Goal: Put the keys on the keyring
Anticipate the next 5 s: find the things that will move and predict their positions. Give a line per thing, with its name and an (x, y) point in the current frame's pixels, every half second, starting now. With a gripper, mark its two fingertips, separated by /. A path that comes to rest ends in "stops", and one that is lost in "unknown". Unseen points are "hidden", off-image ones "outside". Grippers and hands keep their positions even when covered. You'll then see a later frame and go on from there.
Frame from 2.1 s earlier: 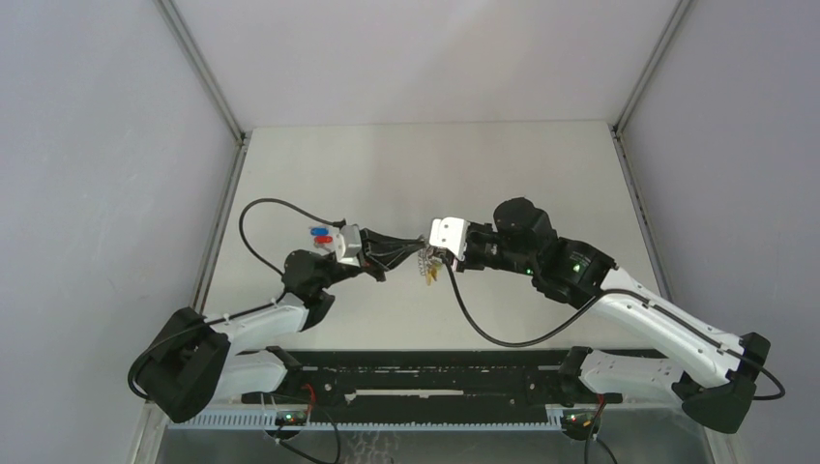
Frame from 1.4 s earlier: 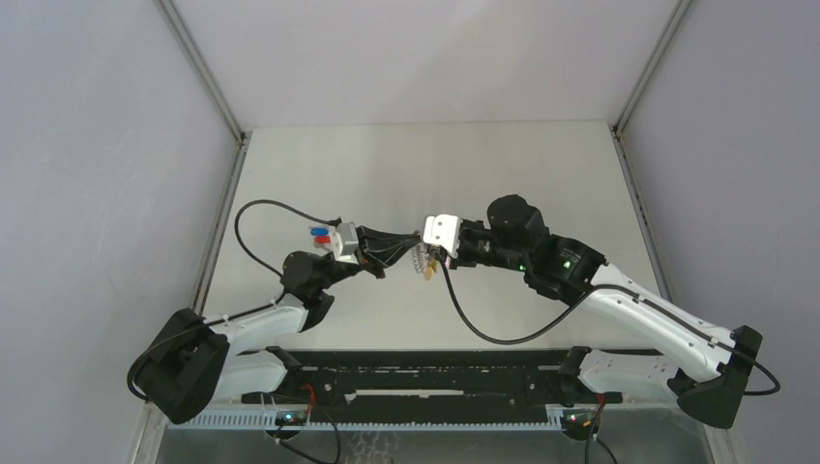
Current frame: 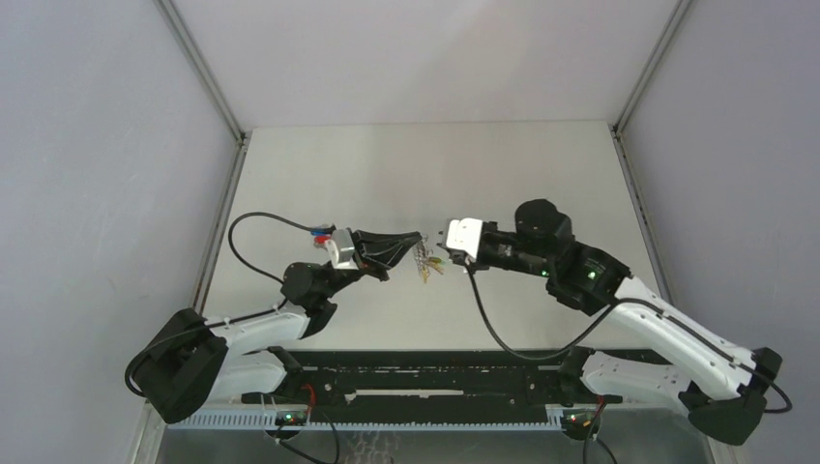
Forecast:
keyring with tagged keys: (427, 259) (427, 266) (425, 269) (425, 270) (430, 262) (439, 247) (438, 258) (437, 269) (435, 278) (436, 277) (433, 271)
robot's left gripper: (420, 234)/(420, 234) (424, 243)/(424, 243) (425, 246)/(425, 246) (425, 246)/(425, 246) (421, 236)/(425, 247) (411, 228)/(421, 246) (419, 237)/(428, 254) (430, 253)/(431, 259) (433, 259)/(434, 261) (436, 260)/(436, 260) (428, 247)/(428, 247)
robot's right gripper: (438, 241)/(439, 233) (437, 243)/(438, 233) (431, 246)/(431, 240) (429, 246)/(429, 243) (435, 239)/(435, 239) (448, 232)/(449, 231) (450, 241)/(450, 241) (443, 257)/(443, 256) (438, 262)/(438, 261) (437, 262)/(437, 261) (444, 244)/(446, 237)

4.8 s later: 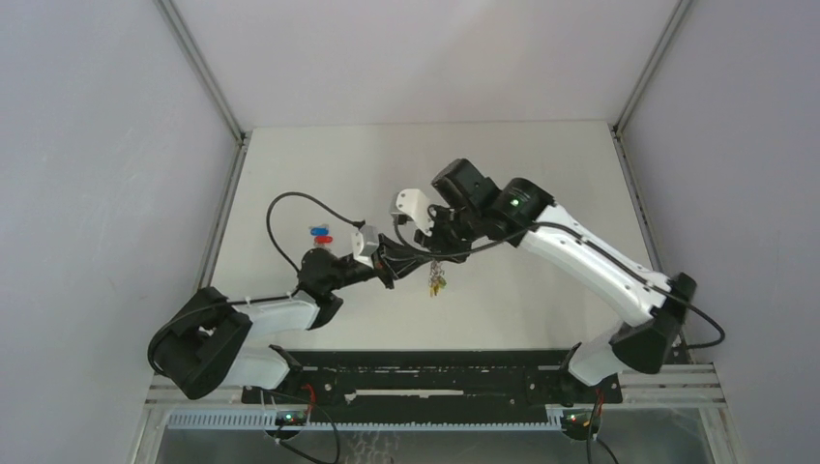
robot's left gripper: (433, 254)/(433, 254) (422, 243)/(422, 243) (421, 243)/(421, 243) (422, 243)/(422, 243) (423, 245)/(423, 245) (421, 241)/(422, 246) (420, 241)/(424, 255) (418, 243)/(423, 257) (427, 247)/(429, 257) (433, 260)/(434, 265) (435, 260)/(436, 262)
robot's right gripper: (436, 257)/(437, 253) (451, 239)/(453, 232) (434, 237)/(434, 231) (429, 244)/(429, 238) (426, 247)/(427, 243) (430, 245)/(430, 244) (432, 235)/(433, 235) (448, 252)/(448, 251) (445, 258)/(445, 258) (442, 261)/(442, 261) (440, 263)/(440, 263)

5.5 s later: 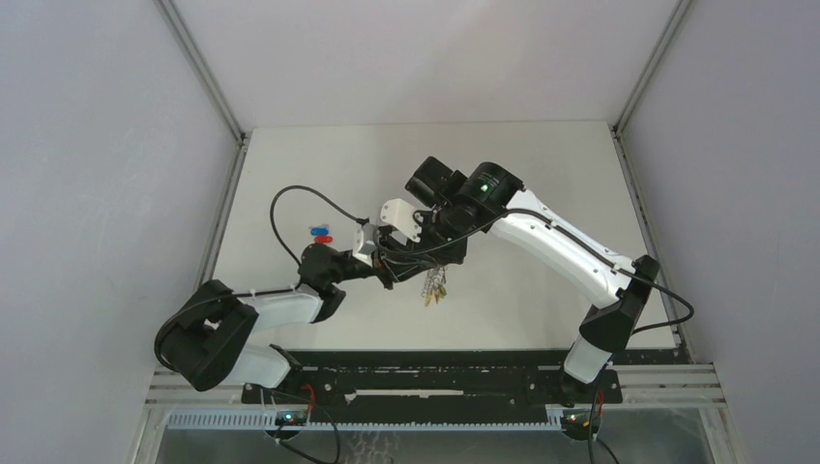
keyring with tagged keys: (434, 283) (436, 283) (436, 283) (437, 284) (433, 272) (428, 262) stops
robot's left gripper: (437, 261)/(437, 262) (437, 262)/(438, 263) (438, 264)/(438, 266) (438, 265)/(438, 265) (435, 253)/(435, 253) (427, 241)/(427, 241) stops
robot's right gripper: (441, 263)/(441, 262) (441, 264)/(441, 263) (441, 265)/(441, 265) (440, 265)/(440, 265) (441, 256)/(441, 250) (458, 239)/(461, 228) (440, 239)/(441, 229) (436, 243)/(436, 236) (434, 241)/(434, 238) stops

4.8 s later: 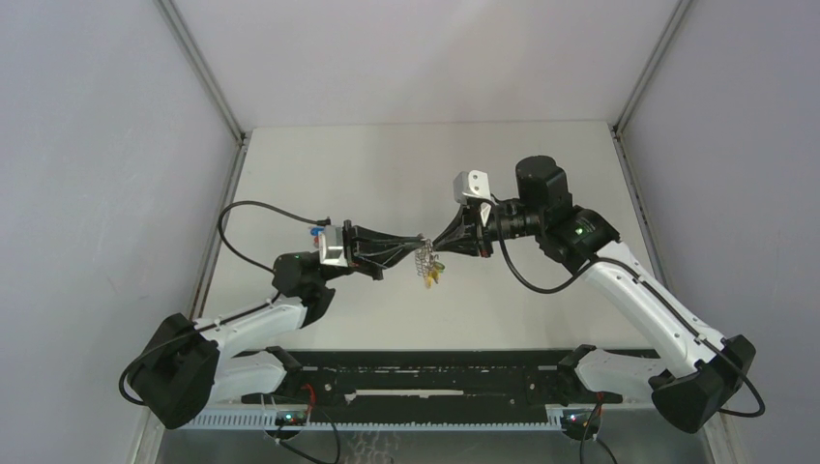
keyring with tagged keys: (428, 261) (426, 263) (417, 264) (427, 264) (425, 264) (424, 264) (433, 248) (442, 238) (443, 243) stops
robot's left gripper: (423, 240)/(423, 240) (425, 242)/(425, 242) (425, 241)/(425, 241) (425, 241)/(425, 241) (426, 242)/(426, 242) (426, 242)/(426, 242) (420, 225)/(425, 242) (417, 234)/(428, 253) (426, 243)/(437, 262) (426, 244)/(438, 262) (433, 250)/(433, 250)
robot's right gripper: (434, 245)/(433, 243) (429, 245)/(429, 245) (423, 249)/(423, 245) (442, 248)/(442, 239) (429, 245)/(428, 237) (426, 243)/(426, 242) (441, 228)/(441, 228) (452, 228)/(453, 228) (452, 235)/(453, 235) stops

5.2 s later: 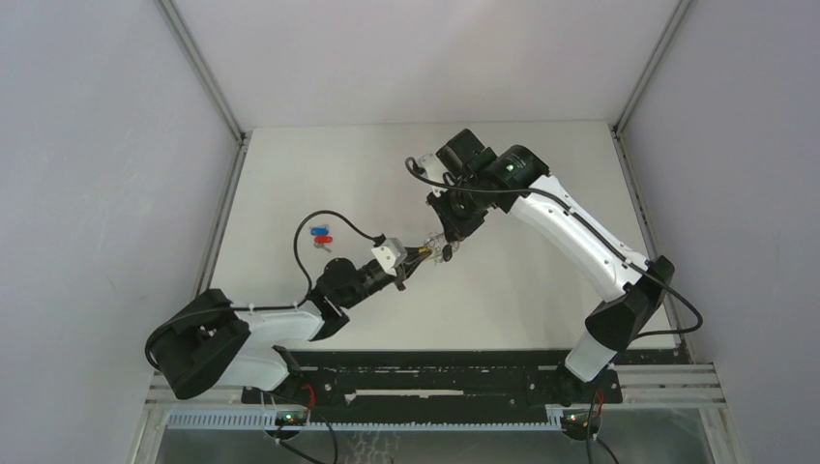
keyring with tagged keys: (438, 249) (443, 254) (440, 264) (436, 275) (437, 280) (438, 281) (438, 281) (438, 278) (436, 269) (433, 262) (433, 262)
robot's left gripper: (429, 248)/(429, 248) (419, 236)/(428, 246) (406, 234)/(420, 253) (423, 240)/(429, 259) (433, 252)/(433, 256) (436, 258)/(436, 262) (437, 260)/(437, 264) (438, 264)/(438, 264) (434, 248)/(434, 248) (428, 239)/(428, 239) (425, 238)/(425, 238)
robot's right gripper: (449, 240)/(450, 239) (454, 240)/(454, 240) (451, 244)/(452, 243) (443, 257)/(443, 256) (441, 263)/(442, 262) (441, 265)/(441, 265) (441, 266)/(442, 266) (441, 266)/(441, 266) (442, 252)/(444, 245) (450, 243)/(452, 235) (440, 240)/(441, 235)

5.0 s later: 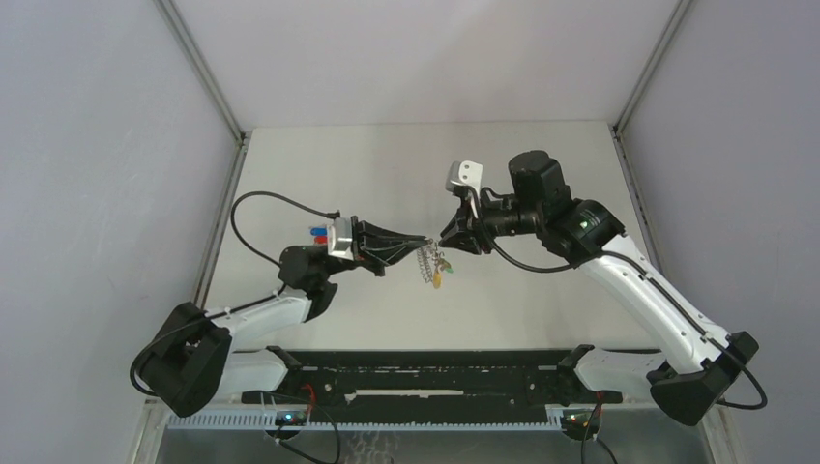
keyring with tagged keys: (433, 261) (430, 263) (427, 265) (427, 265) (428, 265) (429, 267) (432, 267) (436, 266) (439, 268) (442, 275) (444, 282)
robot's left gripper: (426, 238)/(426, 238) (425, 239)/(425, 239) (426, 244)/(426, 244) (427, 247)/(427, 247) (426, 248)/(426, 248) (427, 247)/(427, 247) (428, 246)/(428, 246) (428, 245)/(428, 245) (419, 227)/(426, 246) (421, 232)/(429, 251) (437, 249)/(439, 263)
robot's right gripper: (440, 240)/(441, 235) (436, 245)/(436, 241) (434, 246)/(434, 245) (431, 248)/(431, 248) (429, 248)/(429, 246) (442, 254)/(442, 246) (432, 250)/(431, 240) (429, 246)/(429, 245) (444, 232)/(444, 232) (449, 243)/(449, 242) (450, 261)/(450, 261)

